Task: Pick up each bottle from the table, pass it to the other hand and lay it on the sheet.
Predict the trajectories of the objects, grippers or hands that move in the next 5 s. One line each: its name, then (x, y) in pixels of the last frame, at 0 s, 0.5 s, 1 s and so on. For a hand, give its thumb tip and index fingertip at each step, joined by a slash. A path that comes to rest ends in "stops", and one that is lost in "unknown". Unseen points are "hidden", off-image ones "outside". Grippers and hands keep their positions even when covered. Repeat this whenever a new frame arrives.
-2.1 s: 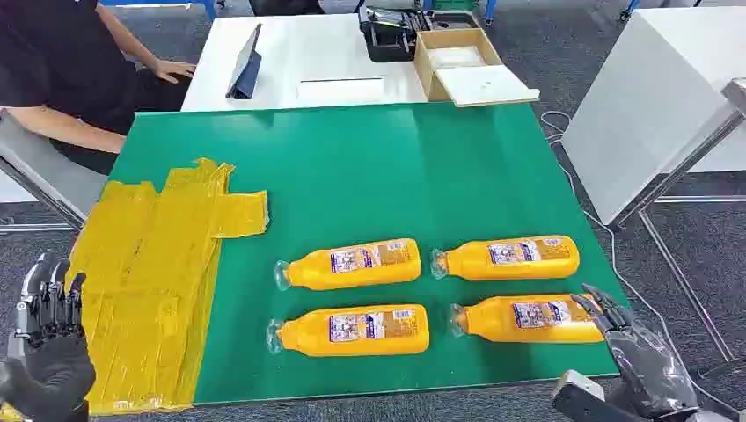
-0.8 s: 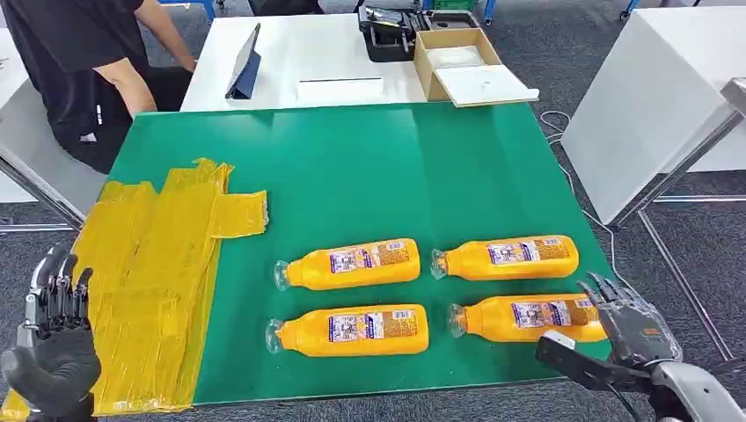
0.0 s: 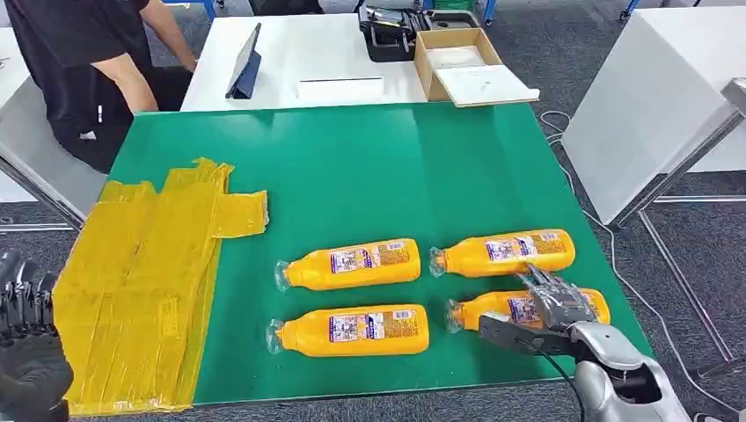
orange detergent bottle: (533, 312) (534, 317) (532, 309) (535, 322) (541, 340) (542, 339) (527, 328) (491, 233) (445, 165) (371, 141) (347, 143)
left robot hand: (0, 371)/(12, 252) (0, 382)/(2, 265) (0, 396)/(0, 286) (0, 379)/(0, 261) (0, 367)/(0, 251) (0, 359)/(0, 241) (0, 342)/(6, 227) (17, 302)/(50, 218) (111, 252)/(122, 184) (230, 224)/(192, 152) (256, 225)/(209, 150)
right robot hand: (530, 329)/(516, 273) (527, 333)/(516, 282) (522, 322)/(514, 261) (550, 345)/(547, 295) (557, 367)/(564, 316) (559, 367)/(572, 323) (543, 358)/(558, 316) (500, 279)/(520, 227) (452, 224)/(478, 164) (373, 215)/(407, 154) (346, 223)/(383, 163)

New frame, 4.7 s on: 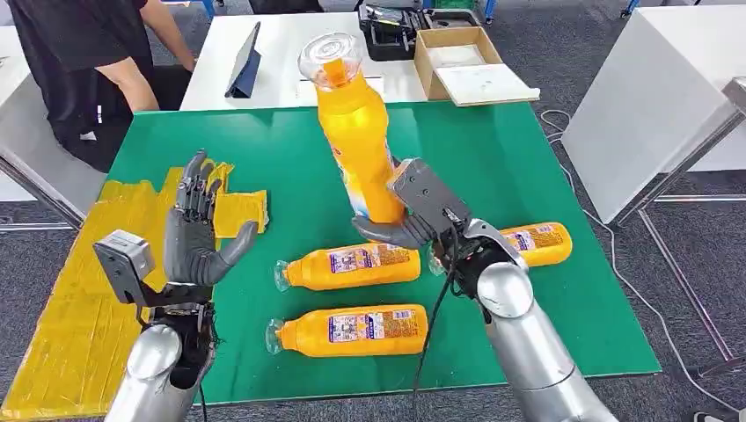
orange detergent bottle: (358, 140) (340, 146) (324, 158) (309, 170) (287, 179) (273, 193) (289, 171) (291, 173) (271, 170) (260, 165) (252, 177)
left robot hand: (253, 224)/(203, 150) (257, 226)/(214, 150) (259, 228)/(218, 150) (250, 229)/(206, 156) (239, 228)/(190, 163) (238, 228)/(184, 166) (237, 232)/(184, 167) (252, 232)/(206, 161) (258, 223)/(213, 151) (264, 205)/(218, 138) (265, 196)/(216, 134)
right robot hand: (353, 220)/(392, 159) (342, 225)/(377, 166) (333, 233)/(362, 175) (322, 246)/(348, 187) (301, 259)/(331, 199) (284, 272)/(318, 208) (296, 254)/(330, 195) (304, 249)/(328, 190) (290, 248)/(313, 186) (284, 241)/(301, 179) (280, 248)/(296, 187)

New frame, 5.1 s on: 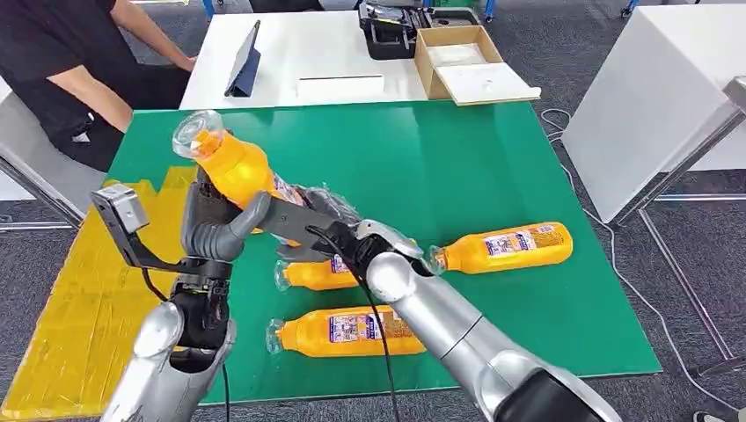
orange detergent bottle: (251, 181) (248, 182) (252, 180) (253, 185) (252, 194) (251, 203) (255, 210) (262, 209) (267, 207) (270, 207) (270, 215)
left robot hand: (265, 195)/(216, 134) (262, 194)/(224, 132) (265, 197)/(243, 135) (265, 201)/(251, 140) (264, 206)/(251, 146) (263, 210)/(252, 153) (269, 214)/(260, 156) (276, 214)/(268, 154) (280, 211)/(274, 151) (282, 212)/(278, 151) (267, 221)/(270, 158)
right robot hand: (279, 251)/(295, 189) (277, 253)/(293, 190) (278, 255)/(295, 191) (278, 257)/(294, 194) (278, 260)/(291, 198) (278, 263)/(288, 202) (281, 265)/(293, 201) (286, 264)/(298, 197) (290, 262)/(302, 194) (293, 262)/(304, 194) (293, 269)/(303, 201)
human hand on the right: (198, 58)/(200, 70) (168, 105)/(179, 106) (105, 87)/(112, 99) (76, 82)/(82, 98) (70, 86)/(76, 101) (64, 90)/(70, 104) stops
human hand on the left: outside (98, 5)/(114, 6) (70, 5)/(83, 3) outside outside outside outside outside outside outside outside

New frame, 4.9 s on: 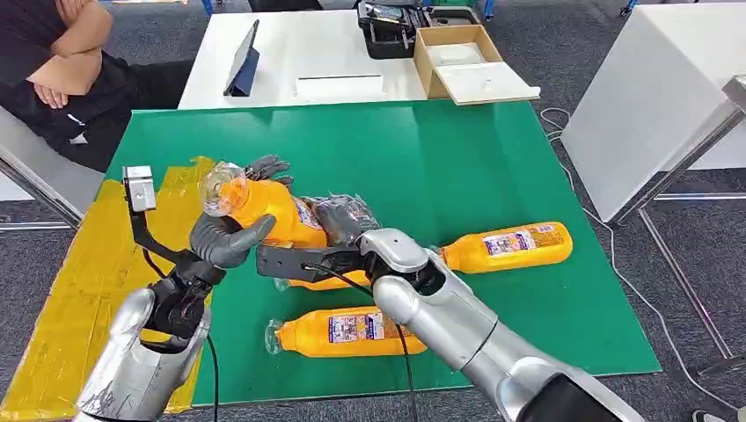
orange detergent bottle: (270, 212) (267, 225) (272, 225) (276, 223) (283, 220) (336, 208) (400, 193) (433, 216) (442, 220) (436, 206) (423, 200)
left robot hand: (272, 218)/(274, 156) (251, 234)/(255, 167) (259, 231)/(263, 168) (251, 219)/(270, 168) (252, 215)/(278, 168) (214, 226)/(257, 177) (167, 239)/(229, 189) (159, 262)/(229, 210) (188, 272)/(253, 215) (203, 265)/(263, 204) (205, 254)/(263, 192)
right robot hand: (294, 267)/(304, 199) (291, 275)/(296, 210) (295, 274)/(300, 211) (298, 273)/(304, 210) (302, 270)/(308, 208) (328, 265)/(332, 201) (360, 260)/(361, 192) (382, 281)/(383, 211) (383, 284)/(387, 214) (380, 265)/(375, 200) (381, 249)/(360, 191)

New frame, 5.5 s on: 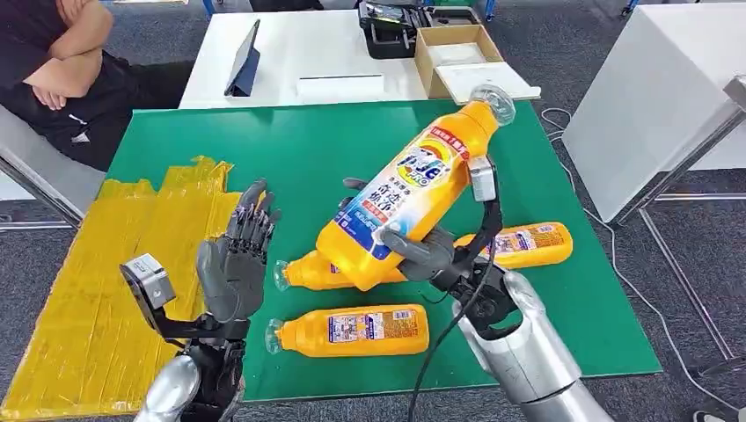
orange detergent bottle: (409, 194) (393, 189) (389, 187) (390, 176) (352, 183) (334, 194) (357, 200) (380, 207) (365, 220) (342, 219) (331, 199)
left robot hand: (207, 244)/(262, 181) (209, 238)/(252, 176) (191, 237)/(241, 175) (195, 231)/(251, 172) (267, 232)/(250, 167) (283, 228)/(236, 163) (284, 239)/(258, 169) (286, 248)/(282, 174) (285, 235)/(274, 165) (284, 222)/(269, 157) (287, 205)/(268, 143)
right robot hand: (381, 233)/(345, 182) (359, 233)/(332, 186) (353, 247)/(350, 199) (356, 239)/(361, 193) (323, 251)/(335, 197) (310, 263)/(324, 206) (342, 266)/(353, 209) (379, 266)/(386, 209) (382, 265)/(387, 205) (365, 258)/(368, 195) (353, 236)/(361, 174)

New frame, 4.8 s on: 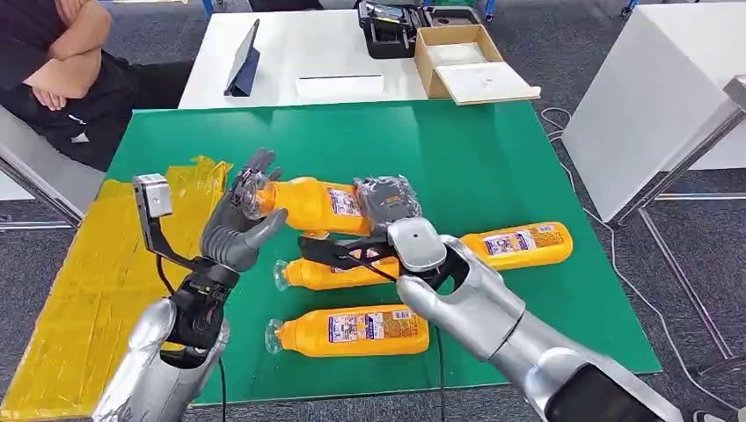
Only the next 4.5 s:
orange detergent bottle: (330, 207) (332, 186) (333, 167) (326, 159) (314, 154) (305, 152) (307, 151) (307, 150) (307, 151) (294, 166)
left robot hand: (284, 212)/(269, 150) (291, 193)/(265, 132) (298, 176)/(264, 116) (310, 166)/(272, 110) (312, 153)/(266, 101) (311, 142)/(260, 93) (312, 138)/(272, 100) (312, 137)/(284, 111) (313, 138)/(285, 112) (301, 130)/(265, 108)
right robot hand: (353, 242)/(358, 181) (354, 226)/(365, 164) (353, 211)/(370, 149) (347, 206)/(365, 141) (337, 203)/(356, 136) (331, 201)/(350, 133) (332, 200)/(352, 132) (332, 201)/(351, 129) (331, 206)/(348, 123) (299, 225)/(322, 152)

